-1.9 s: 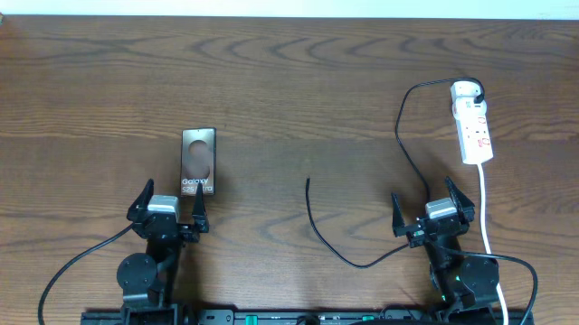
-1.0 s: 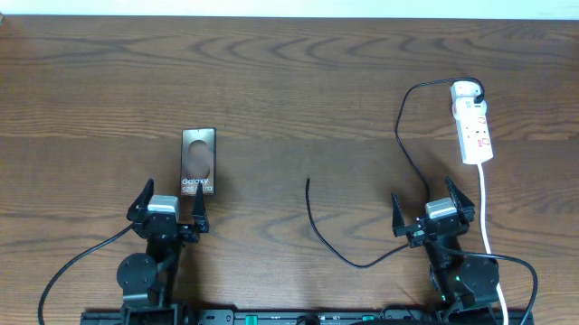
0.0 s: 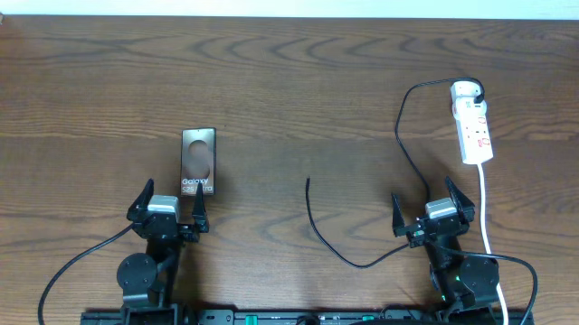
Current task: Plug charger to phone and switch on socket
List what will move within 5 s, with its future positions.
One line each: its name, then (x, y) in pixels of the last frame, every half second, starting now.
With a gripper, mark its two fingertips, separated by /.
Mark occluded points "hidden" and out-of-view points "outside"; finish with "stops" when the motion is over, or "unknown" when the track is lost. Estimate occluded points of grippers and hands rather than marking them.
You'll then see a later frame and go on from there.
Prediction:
robot's left gripper: (157, 182)/(200, 186) (142, 175)/(188, 176) (119, 132)/(169, 128) (149, 113)/(185, 110) (160, 133)/(202, 129) (169, 147)/(209, 143) (177, 150)/(217, 150) (178, 160)/(217, 160) (178, 162)/(217, 162) (178, 164)/(218, 164) (179, 169)/(218, 169)

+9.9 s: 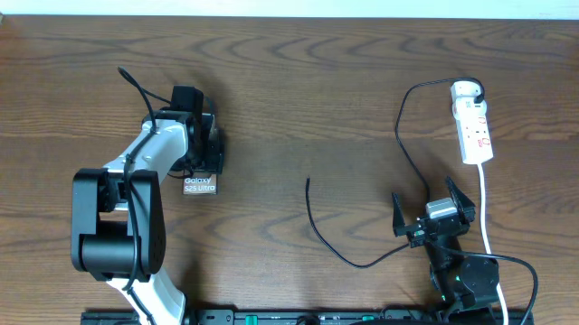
Galaxy smartphone: (201, 161) (200, 161) (200, 161) (200, 159) (204, 126) (212, 111) (202, 109) (198, 109) (198, 109) (198, 113) (202, 128)
robot's left gripper: (190, 165)/(216, 167) (189, 165)/(216, 167) (189, 165)/(216, 167) (189, 165)/(216, 167) (193, 131)/(222, 130) (205, 122)/(222, 104) (198, 122)/(196, 89) (201, 123)/(194, 88) (201, 124)/(193, 88) (199, 124)/(192, 88) (202, 136)/(201, 101)
robot's right gripper: (395, 193)/(444, 179) (395, 193)/(444, 179) (395, 193)/(444, 179) (395, 193)/(444, 179) (395, 193)/(444, 179) (395, 193)/(444, 179) (395, 193)/(444, 179) (395, 193)/(444, 179) (395, 193)/(444, 179) (397, 187)/(448, 174) (376, 151)/(420, 132)

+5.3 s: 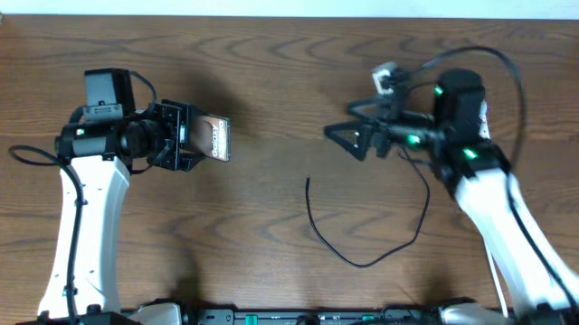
Galaxy smartphone: (204, 136) (210, 142) (215, 148) (220, 152) (226, 153) (231, 155) (233, 155) (233, 153) (246, 131) (266, 95) (286, 59)
robot's left gripper: (202, 149)/(205, 115) (202, 159)/(209, 127) (203, 161)/(211, 129) (213, 164)/(220, 132) (218, 165)/(226, 133) (222, 167)/(230, 135) (224, 166)/(232, 135) (224, 166)/(232, 134) (223, 168)/(233, 129) (206, 138)/(222, 101) (208, 82)/(219, 56)
robot's right gripper: (323, 128)/(341, 108) (263, 139)/(267, 134) (233, 149)/(241, 148) (223, 152)/(235, 155) (225, 149)/(235, 151) (226, 148)/(233, 151) (224, 151)/(230, 152) (228, 150)/(228, 151) (231, 149)/(231, 149) (267, 123)/(267, 124) (306, 55)/(306, 55)

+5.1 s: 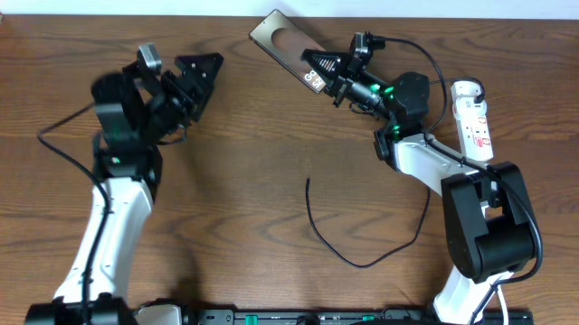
Galaxy smartphone: (290, 51) (261, 83) (243, 100) (233, 107) (228, 109) (228, 108) (213, 107) (181, 107) (158, 115) (151, 122) (152, 123)
robot's left gripper: (212, 80)/(220, 57) (218, 94)/(213, 74) (216, 92)/(208, 70) (213, 88)/(208, 76) (213, 88)/(211, 78) (212, 86)/(212, 85) (212, 85)/(212, 84) (157, 85)/(157, 84) (126, 98)/(126, 97) (132, 101)/(131, 100) (133, 101)/(132, 100)
robot's right gripper: (303, 56)/(303, 56) (266, 84)/(266, 84) (244, 107)/(244, 107) (237, 111)/(237, 112) (237, 111)/(237, 111) (237, 110)/(237, 110) (234, 99)/(238, 120) (257, 106)/(267, 119) (269, 149)/(304, 158) (283, 175)/(318, 178) (295, 183)/(323, 186)

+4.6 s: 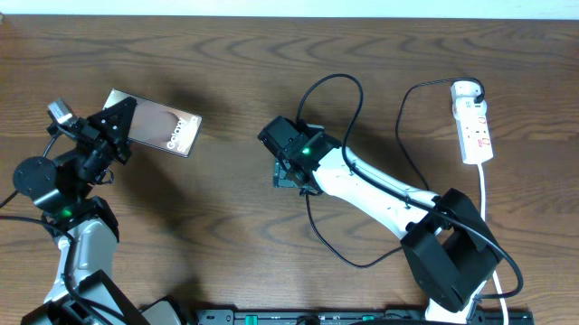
Galaxy smartphone: (152, 123) (152, 123) (152, 123) (153, 123) (153, 124) (154, 125) (154, 125) (154, 125) (160, 133) (165, 142) (167, 145)
black charger cable: (394, 174) (394, 174) (394, 174) (394, 174) (394, 174) (394, 174) (394, 174) (380, 168) (370, 164) (362, 168) (360, 170)
robot's left gripper: (132, 101)/(132, 100) (133, 101)/(132, 100) (133, 101)/(132, 100) (133, 101)/(132, 101) (134, 102)/(134, 101) (134, 102)/(134, 101) (134, 102)/(134, 101) (134, 102)/(134, 101) (144, 108)/(144, 108) (154, 115)/(154, 115) (156, 118)/(156, 117)
robot's right gripper: (287, 174)/(320, 177) (295, 183)/(322, 186) (295, 183)/(318, 186) (293, 185)/(315, 187) (298, 186)/(314, 188) (300, 188)/(310, 189) (305, 189)/(305, 189) (275, 175)/(275, 175) (249, 169)/(249, 169) (234, 191)/(234, 191) (233, 193)/(233, 193)

